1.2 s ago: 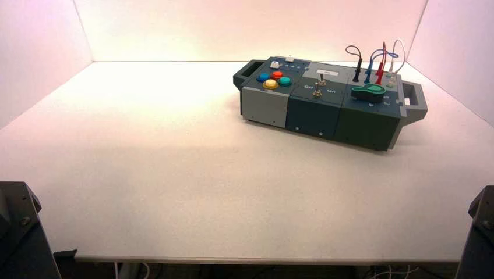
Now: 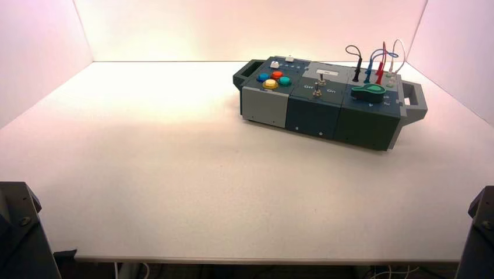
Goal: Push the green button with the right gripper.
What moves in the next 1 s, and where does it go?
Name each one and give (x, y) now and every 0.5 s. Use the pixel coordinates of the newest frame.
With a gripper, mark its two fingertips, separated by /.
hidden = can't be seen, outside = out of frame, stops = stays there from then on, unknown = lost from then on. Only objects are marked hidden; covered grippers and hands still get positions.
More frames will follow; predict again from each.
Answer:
robot's right gripper: outside (327, 9)/(327, 9) (302, 41)/(302, 41)

